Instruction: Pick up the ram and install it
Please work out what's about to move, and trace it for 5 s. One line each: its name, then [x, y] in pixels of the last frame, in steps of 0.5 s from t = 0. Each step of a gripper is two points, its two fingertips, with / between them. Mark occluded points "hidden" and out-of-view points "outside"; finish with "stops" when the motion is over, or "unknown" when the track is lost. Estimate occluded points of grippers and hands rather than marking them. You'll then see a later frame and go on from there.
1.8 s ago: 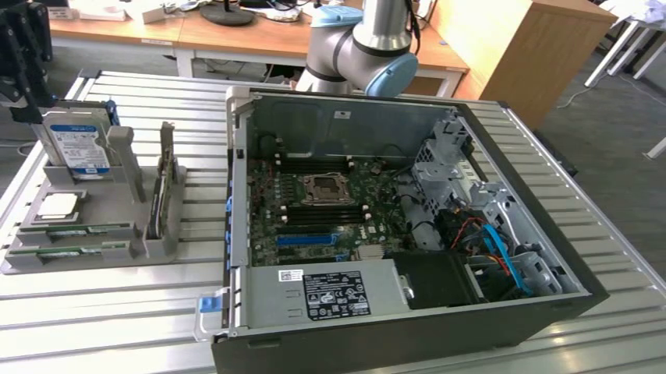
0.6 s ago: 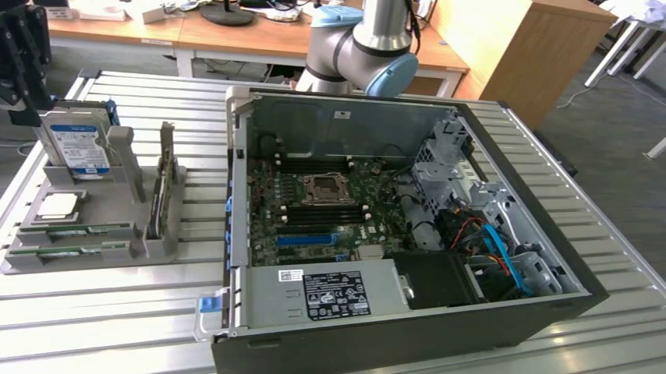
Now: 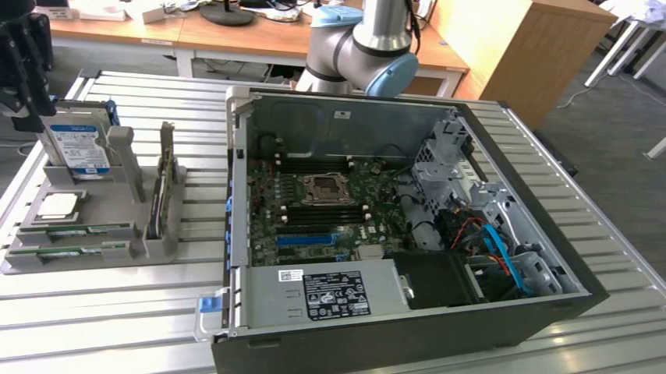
black two-finger gripper: [30, 131]/[45, 113] [33, 137]/[48, 120] [36, 143]/[50, 126] [40, 149]/[53, 132] [43, 155]/[56, 138] [46, 161]/[59, 143] [48, 166]/[62, 149] [51, 170]/[63, 154] [54, 174]/[65, 158] [56, 178]/[67, 161] [57, 180]/[68, 163]

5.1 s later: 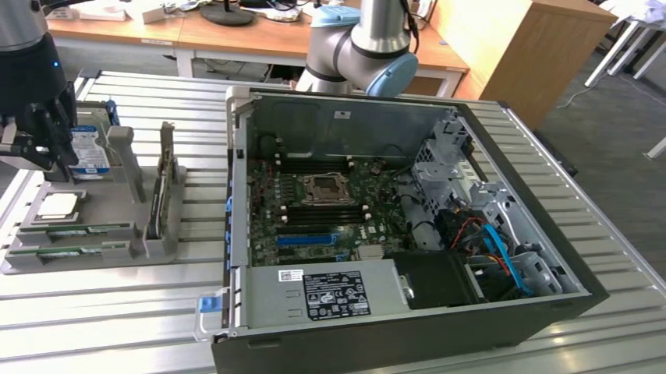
black two-finger gripper: [57, 181]/[69, 163] [57, 181]/[69, 163] [56, 183]/[67, 165] [54, 187]/[66, 169] [52, 191]/[63, 174] [48, 197]/[60, 179] [46, 202]/[59, 183] [47, 205]/[60, 186] [48, 207]/[61, 189] [49, 210]/[62, 191] [51, 214]/[63, 195]

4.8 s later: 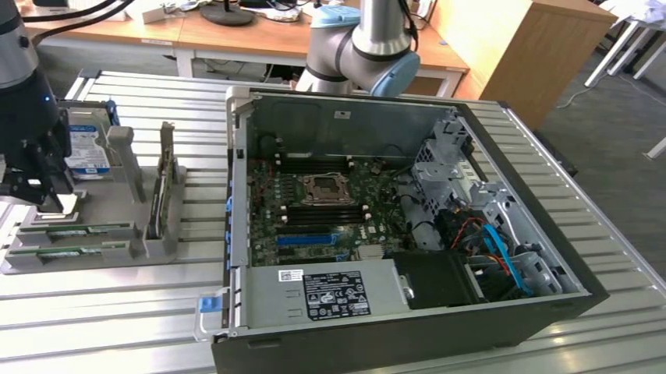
black two-finger gripper: [50, 212]/[62, 193] [53, 216]/[64, 197] [55, 220]/[66, 201] [58, 223]/[68, 204] [59, 227]/[70, 207] [61, 230]/[71, 211] [62, 234]/[73, 213] [62, 235]/[73, 214] [61, 237]/[71, 216] stops

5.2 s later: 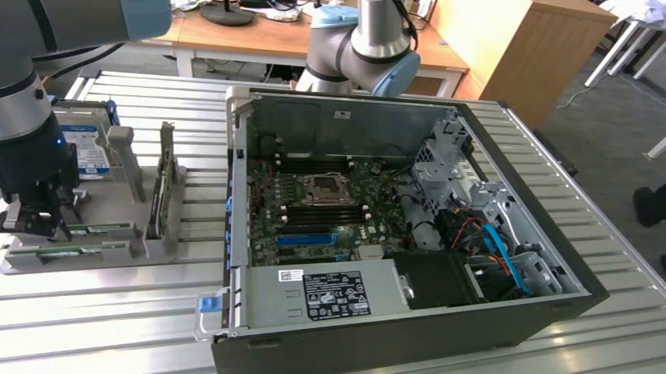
black two-finger gripper: [58, 242]/[70, 222] [60, 244]/[71, 224] [61, 246]/[71, 226] [62, 248]/[73, 229] [64, 250]/[75, 231] [66, 252]/[76, 233] stops

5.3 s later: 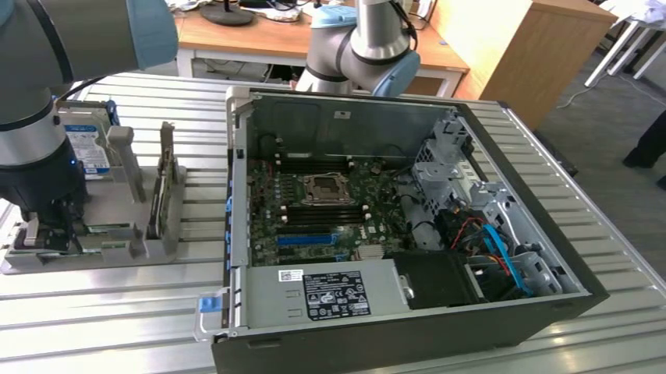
black two-finger gripper: [70, 253]/[79, 235] [72, 253]/[81, 235] [73, 253]/[83, 235] [75, 254]/[84, 236] [77, 255]/[85, 237] [78, 256]/[86, 238] stops

